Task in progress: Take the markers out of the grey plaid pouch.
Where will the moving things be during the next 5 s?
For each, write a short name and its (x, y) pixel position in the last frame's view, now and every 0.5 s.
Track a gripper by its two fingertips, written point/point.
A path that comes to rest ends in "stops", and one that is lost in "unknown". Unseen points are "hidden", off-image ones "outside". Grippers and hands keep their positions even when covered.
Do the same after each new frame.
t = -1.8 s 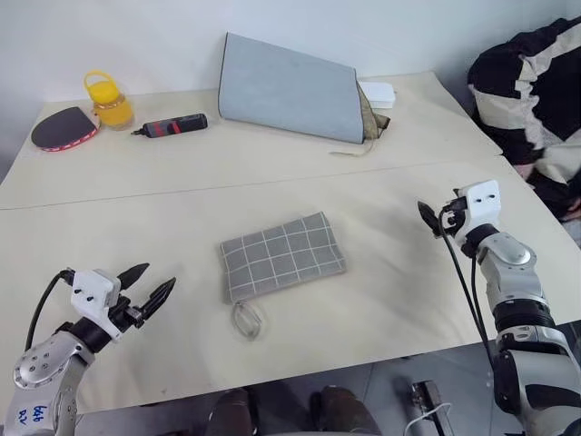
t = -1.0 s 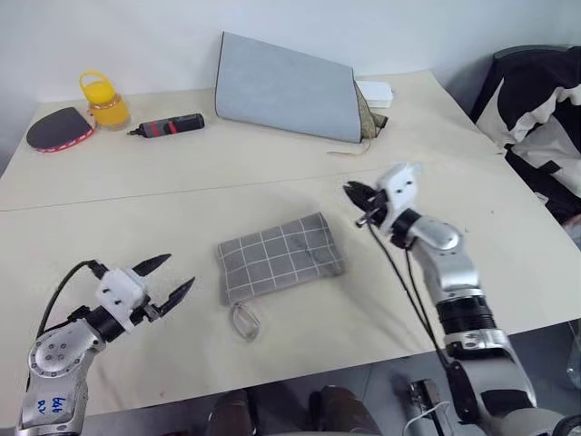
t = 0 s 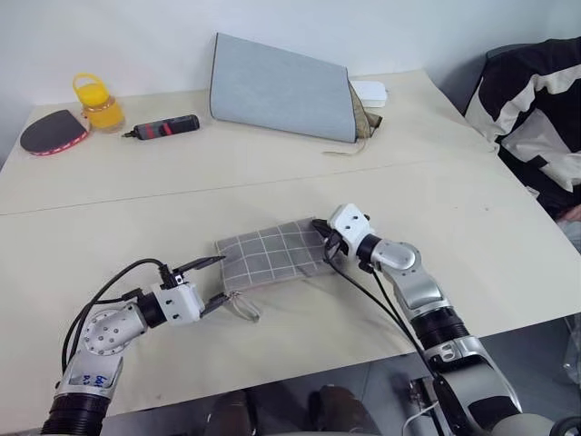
grey plaid pouch: (276, 254) (277, 250) (284, 241) (293, 228) (290, 222) (281, 221) (280, 219) (286, 218) (290, 220) (298, 222) (309, 216)
left gripper: (226, 257)/(231, 295) (235, 260)/(233, 278) (247, 253)/(242, 263) (259, 242)/(254, 252) (255, 237)/(251, 247) (242, 236)/(238, 246) (242, 232)/(239, 243) (250, 231)/(247, 242) (255, 233)/(251, 243) (263, 233)/(260, 243) (269, 236)/(269, 244)
right gripper: (310, 223)/(314, 219) (312, 224)/(316, 220) (302, 233)/(308, 223) (275, 259)/(286, 242) (290, 261)/(301, 243) (332, 247)/(341, 232) (331, 224)/(335, 213) (310, 222)/(312, 216) (302, 233)/(303, 228) (286, 229)/(292, 222) (292, 225)/(295, 219)

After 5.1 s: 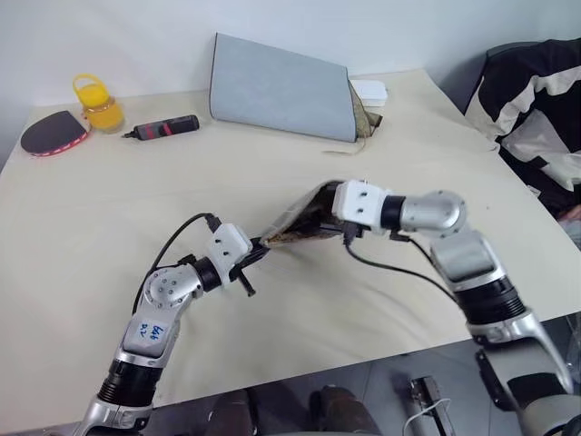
grey plaid pouch: (311, 215) (329, 231) (330, 234) (330, 235) (330, 234) (333, 233) (338, 233) (338, 234) (334, 233) (324, 232) (304, 230)
black marker with red cap: hidden hidden hidden hidden hidden hidden hidden hidden hidden (344, 224) (374, 203)
left gripper: (270, 236)/(271, 244) (287, 233)/(288, 241) (298, 252)/(298, 259) (296, 253)/(296, 260) (296, 252)/(296, 259) (299, 250)/(299, 257) (306, 239)/(308, 246) (307, 237)/(309, 244) (299, 239)/(301, 246) (283, 236)/(285, 243) (259, 238)/(261, 245)
right gripper: (293, 224)/(296, 218) (299, 232)/(300, 226) (302, 246)/(304, 239) (302, 249)/(305, 240) (303, 250)/(309, 232) (308, 248)/(316, 227) (319, 251)/(322, 225) (320, 253)/(323, 227) (311, 244)/(314, 231) (326, 228)/(328, 221) (363, 209)/(366, 199)

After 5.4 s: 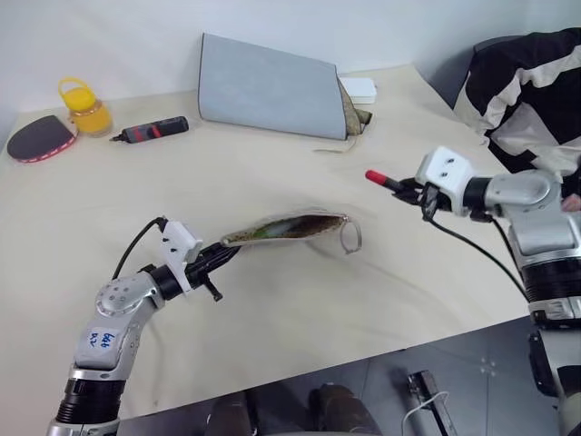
grey plaid pouch: (289, 228) (288, 223) (291, 225) (301, 231) (310, 235) (315, 251) (320, 268) (322, 272) (322, 270) (322, 270) (322, 252)
black marker with red cap: (399, 187) (381, 221) (377, 230) hidden hidden (389, 262) (399, 281) (407, 302) (401, 292) (402, 285) (401, 282)
highlighter with green cap: (277, 231) (283, 227) (287, 229) hidden hidden hidden hidden hidden hidden (324, 272) (302, 254)
left gripper: (239, 239)/(241, 246) (241, 236)/(244, 243) (245, 238)/(248, 245) (255, 242)/(258, 248) (266, 247)/(269, 253) (278, 267)/(279, 272) (284, 282)/(284, 286) (285, 286)/(285, 291) (285, 286)/(285, 291) (285, 285)/(285, 291) (284, 268)/(285, 273)
right gripper: (392, 194)/(397, 182) (377, 232)/(382, 214) (379, 203)/(388, 180) (334, 205)/(339, 182) (286, 235)/(285, 222) (305, 252)/(304, 244) (310, 269)/(309, 260) (304, 277)/(303, 269) (301, 279)/(302, 269) (306, 277)/(306, 269) (297, 264)/(298, 246)

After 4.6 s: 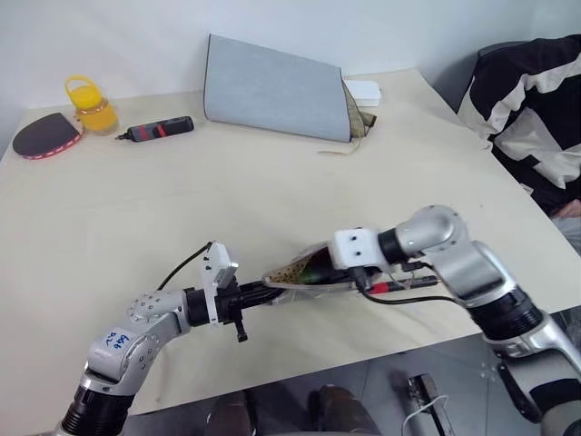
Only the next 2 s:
grey plaid pouch: (322, 271) (322, 247) (272, 232) (222, 218) (193, 209)
highlighter with green cap: (324, 272) (296, 250) (317, 240) (337, 230) (350, 225)
left gripper: (285, 285)/(285, 291) (283, 263)/(285, 269) (243, 253)/(255, 264) (203, 242)/(224, 258) (184, 259)/(210, 277)
right gripper: (307, 276)/(308, 269) (295, 261)/(295, 241) (309, 247)/(315, 220) (324, 233)/(336, 200) (337, 220)/(357, 186)

